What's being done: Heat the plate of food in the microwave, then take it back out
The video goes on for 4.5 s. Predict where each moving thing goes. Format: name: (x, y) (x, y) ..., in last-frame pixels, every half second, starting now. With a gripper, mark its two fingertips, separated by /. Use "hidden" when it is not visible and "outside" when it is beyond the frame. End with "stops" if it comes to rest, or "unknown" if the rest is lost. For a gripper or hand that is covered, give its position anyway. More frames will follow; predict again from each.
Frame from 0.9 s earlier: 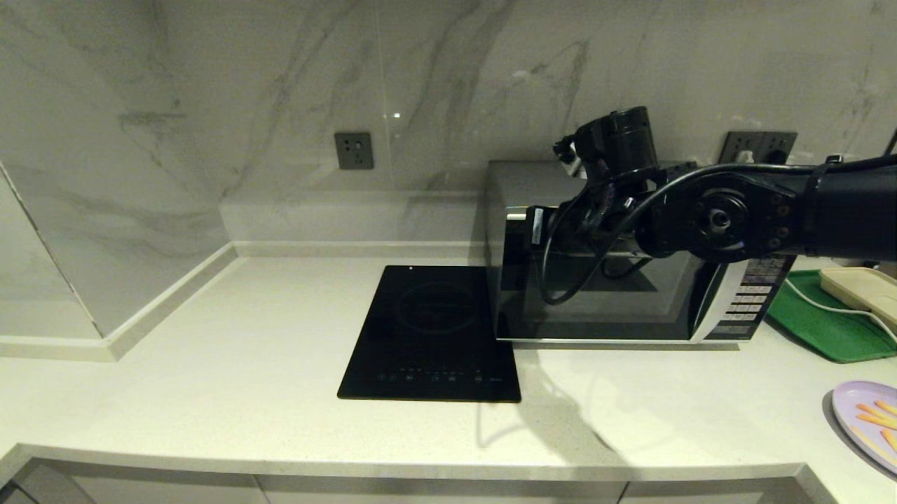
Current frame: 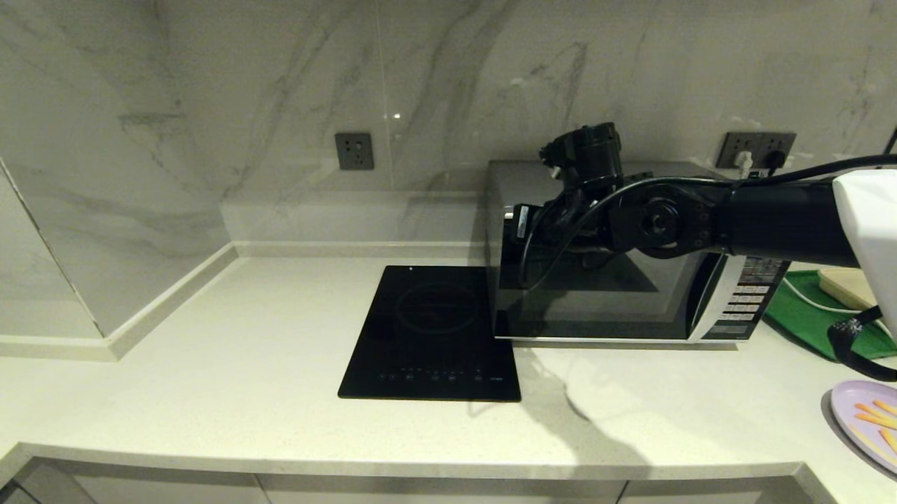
robot's right gripper: (531, 225)/(532, 225) (538, 221)/(539, 221) (593, 228)/(595, 228) outside outside outside outside outside stops

